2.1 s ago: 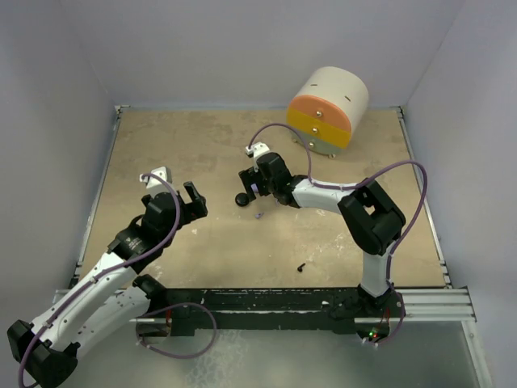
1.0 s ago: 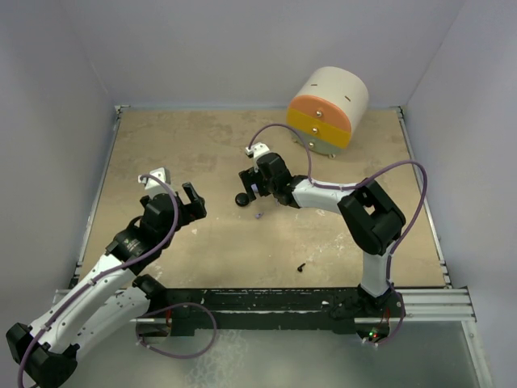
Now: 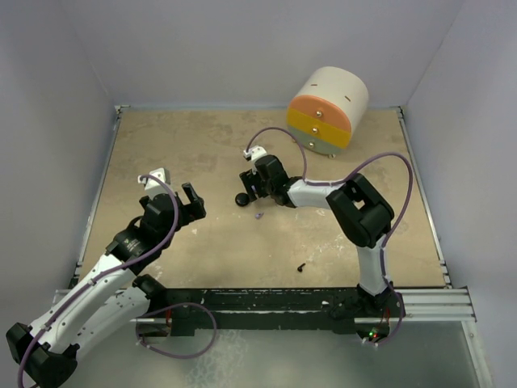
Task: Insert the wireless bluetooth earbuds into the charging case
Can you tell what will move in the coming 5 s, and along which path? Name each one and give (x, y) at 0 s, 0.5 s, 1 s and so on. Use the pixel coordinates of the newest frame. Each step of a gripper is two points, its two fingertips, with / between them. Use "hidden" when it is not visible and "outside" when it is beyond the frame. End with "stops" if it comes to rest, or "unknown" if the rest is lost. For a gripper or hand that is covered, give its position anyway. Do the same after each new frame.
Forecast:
purple charging case: (255, 188) hidden hidden (254, 172) (254, 177) (255, 177) (255, 176) (254, 176) (253, 178) (252, 181) (251, 183)
robot's left gripper: (174, 207)/(201, 199) (173, 207)/(201, 199) (188, 199)/(201, 194) (210, 187)/(232, 180) (231, 180)/(246, 174) (242, 177)/(253, 172) (245, 177)/(253, 174) (249, 175)/(252, 174) (248, 176)/(252, 174) (245, 179)/(248, 177) (245, 179)/(249, 178)
robot's right gripper: (249, 190)/(266, 181) (251, 189)/(263, 181) (255, 187)/(267, 180) (256, 184)/(267, 176) (251, 186)/(262, 178) (248, 184)/(259, 175) (248, 183)/(258, 175) (249, 184)/(259, 176) (247, 186)/(266, 171) (261, 173)/(286, 164) (258, 180)/(283, 172)

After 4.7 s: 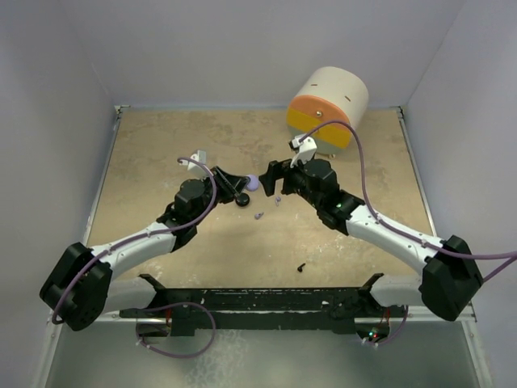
purple charging case: (252, 182) (249, 184) (242, 181) (238, 186) (240, 192) (240, 193) stops
robot's left gripper: (245, 179)/(248, 178) (245, 180)/(249, 178) (238, 176)/(241, 174) (233, 182)/(236, 180) (235, 188)/(237, 186) (235, 188)/(237, 186) (233, 190)/(236, 187) stops
robot's right gripper: (260, 176)/(285, 168) (255, 183)/(280, 176) (264, 182)/(290, 179) (280, 192)/(301, 192) (279, 198)/(296, 196) (273, 195)/(287, 192) (270, 199)/(283, 196) (270, 198)/(281, 196) (271, 198)/(280, 196) (271, 198)/(279, 197) (272, 199)/(276, 198)

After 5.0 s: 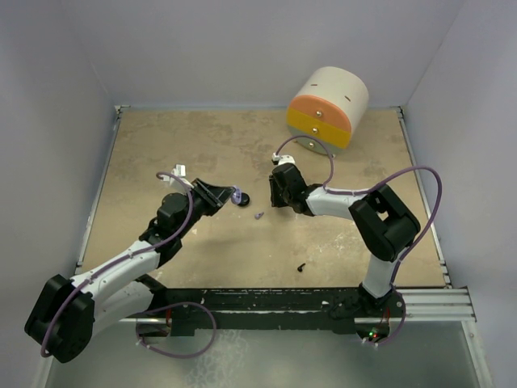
purple charging case: (236, 195) (236, 195) (237, 196) (240, 195) (247, 189) (253, 178) (256, 171) (257, 168) (255, 171) stops
purple earbud: hidden hidden hidden hidden hidden hidden (267, 157) (263, 158) (260, 161) (258, 163) (257, 164)
robot's left gripper: (231, 190)/(233, 188) (230, 190)/(233, 188) (231, 190)/(233, 188) (233, 190)/(235, 188) (243, 182)/(245, 179) (247, 175)/(247, 172) (250, 169)/(250, 166) (251, 166)/(250, 162) (251, 169)/(249, 166) stops
robot's right gripper: (271, 199)/(277, 198) (272, 199)/(276, 198) (274, 183)/(278, 183) (272, 167)/(275, 166) (269, 159)/(272, 158) (269, 162)/(272, 161) (266, 157)/(269, 155) (263, 157)/(266, 155) (259, 161)/(261, 159) stops

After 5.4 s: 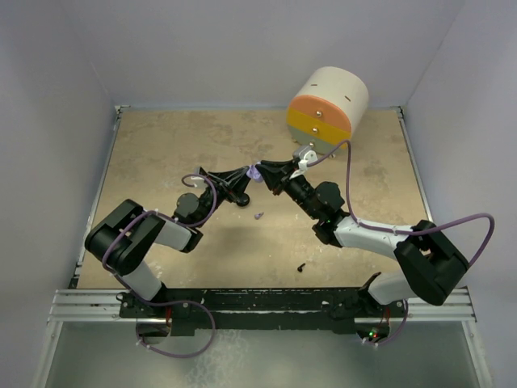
purple charging case: (255, 173) (256, 172) (256, 172) (257, 173) (258, 174) (259, 174) (260, 175) (262, 180) stops
purple earbud: (257, 164) (258, 167) (259, 168) (260, 169) (261, 170) (262, 171) (263, 172) (264, 179) stops
robot's left gripper: (252, 171)/(249, 167) (253, 170)/(250, 166) (253, 170)/(251, 166) (254, 172)/(251, 168) (253, 173)/(251, 169) (255, 171)/(252, 167) (256, 171)/(254, 167) (259, 178)/(257, 173) stops
robot's right gripper: (256, 164)/(259, 162) (258, 167)/(260, 165) (261, 167)/(263, 165) (261, 166)/(264, 164) (262, 167)/(264, 165) (263, 169)/(265, 167) (255, 177)/(273, 162) (267, 156)/(295, 150) (273, 168)/(301, 163) stops

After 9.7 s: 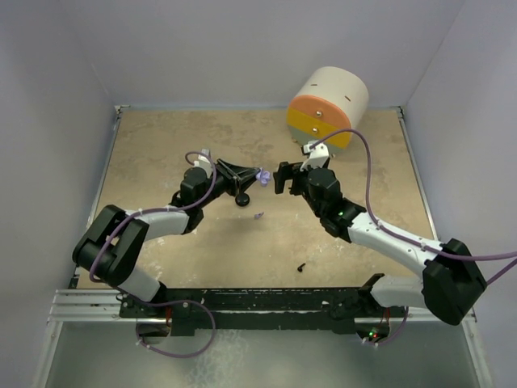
purple charging case: (263, 177) (263, 177) (263, 177) (246, 177) (236, 185) (230, 184) (227, 186) stops
purple earbud: (266, 175) (266, 175) (265, 175) (248, 175) (239, 183) (233, 182) (230, 183) stops
robot's left gripper: (259, 173)/(259, 169) (259, 173)/(259, 170) (259, 173)/(259, 170) (240, 175)/(240, 171) (231, 182)/(232, 178) (225, 179)/(225, 176) (222, 183)/(223, 180) stops
robot's right gripper: (275, 173)/(302, 168) (272, 173)/(299, 167) (270, 174)/(296, 167) (273, 176)/(299, 171) (263, 207)/(285, 198) (257, 219)/(279, 209) (257, 221)/(279, 211) (254, 215)/(277, 207) (259, 207)/(284, 203) (266, 205)/(291, 202) (255, 205)/(279, 200)

